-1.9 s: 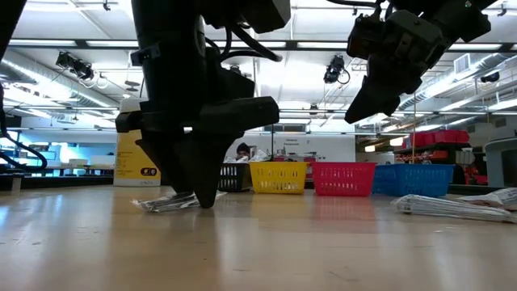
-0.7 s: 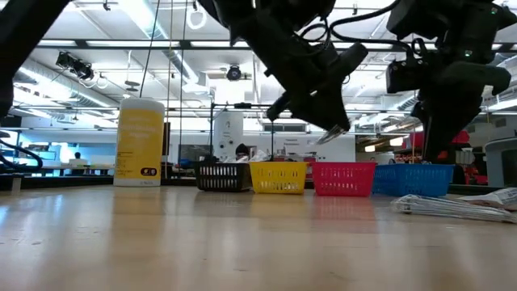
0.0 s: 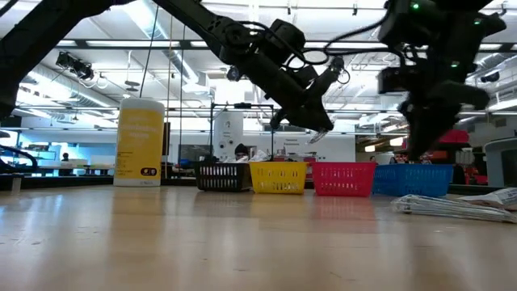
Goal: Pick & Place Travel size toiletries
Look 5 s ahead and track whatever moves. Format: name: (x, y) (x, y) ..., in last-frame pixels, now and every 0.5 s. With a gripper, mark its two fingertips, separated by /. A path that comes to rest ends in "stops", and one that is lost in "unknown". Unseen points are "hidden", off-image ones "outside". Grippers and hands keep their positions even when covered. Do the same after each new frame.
clear toiletry packet with dark contents: (319, 136) (328, 154) hidden hidden hidden hidden hidden hidden hidden hidden hidden
white toiletry packet: (496, 198) (496, 198) (496, 198) (496, 198) (496, 198) (495, 198) (493, 198) (491, 198) (483, 195) (425, 163) (313, 89)
robot's left gripper: (327, 129)/(332, 126) (335, 149)/(341, 147) (316, 141)/(325, 137) (266, 74)/(273, 70) (234, 82)/(240, 80) (216, 122)/(223, 120) (214, 133)/(221, 130) (215, 133)/(222, 129) (215, 132)/(223, 129) (216, 130)/(224, 127) (223, 122)/(230, 118)
robot's right gripper: (414, 159)/(412, 158) (354, 133)/(353, 133) (342, 125)/(341, 125) (328, 129)/(328, 130) (329, 126)/(327, 127) (449, 150)/(433, 154) outside/(511, 174) outside/(511, 191) outside/(508, 208) (457, 183)/(449, 182) (302, 101)/(306, 103)

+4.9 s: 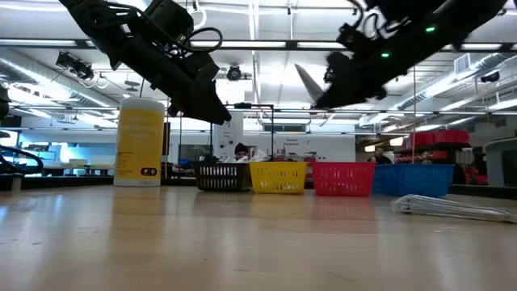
long clear toiletry packet: (454, 209) (454, 209) (454, 209) (454, 209) (454, 209) (446, 207) (432, 204) (354, 116) hidden hidden hidden
robot's left gripper: (223, 121)/(230, 118) (223, 121)/(230, 118) (223, 121)/(230, 118) (223, 121)/(230, 118) (223, 121)/(230, 118) (224, 121)/(231, 117) (223, 122)/(230, 118) (224, 121)/(231, 117) (224, 122)/(231, 118) (224, 121)/(230, 117) (185, 76)/(192, 74)
robot's right gripper: (319, 107)/(323, 107) (291, 146)/(295, 147) (292, 145)/(297, 147) (365, 141)/(360, 151) (441, 157)/(429, 164) (451, 224)/(437, 220) (430, 211)/(427, 211) (349, 121)/(350, 120) (338, 156)/(342, 154) (325, 131)/(329, 129) (356, 58)/(356, 58)

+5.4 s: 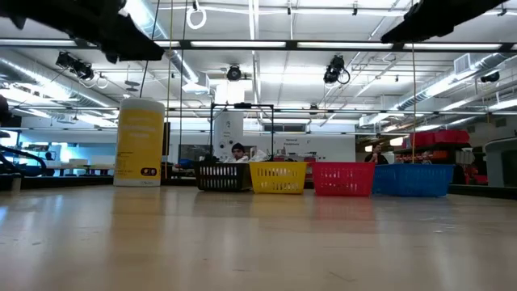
robot's left gripper: (162, 57)/(165, 53) (150, 75)/(151, 70) (145, 86)/(146, 81) stops
robot's right gripper: (382, 41)/(382, 41) (403, 35)/(403, 35) (417, 48)/(417, 48) (409, 75)/(409, 75) stops

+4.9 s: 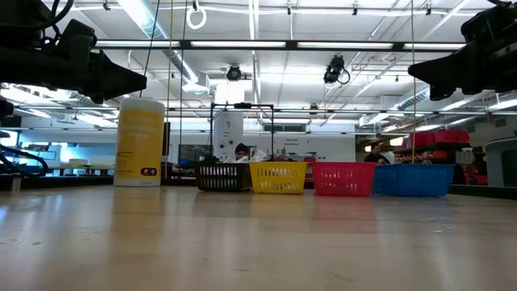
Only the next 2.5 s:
robot's left gripper: (146, 87)/(147, 81) (146, 87)/(147, 81) (146, 87)/(147, 81) (145, 81)/(143, 74) (143, 77)/(139, 70) (143, 77)/(139, 70)

